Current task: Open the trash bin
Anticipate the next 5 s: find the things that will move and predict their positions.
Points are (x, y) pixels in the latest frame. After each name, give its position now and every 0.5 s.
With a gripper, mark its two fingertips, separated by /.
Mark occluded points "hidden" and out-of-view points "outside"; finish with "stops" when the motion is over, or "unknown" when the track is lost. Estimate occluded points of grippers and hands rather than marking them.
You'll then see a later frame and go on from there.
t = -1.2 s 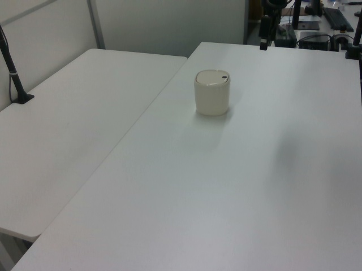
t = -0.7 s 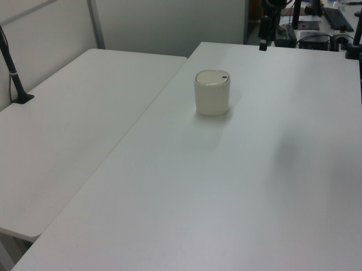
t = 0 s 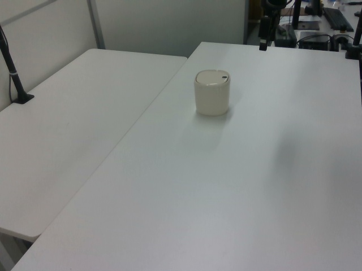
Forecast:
gripper: (270, 41)/(263, 50) (267, 41)/(266, 51) (263, 42)/(260, 48) (237, 50)/(237, 50) (225, 57)/(224, 57) (221, 71)/(221, 71) (220, 77)/(220, 77) (222, 65)/(222, 65) (244, 52)/(242, 53) (268, 41)/(255, 47) (275, 34)/(263, 42)

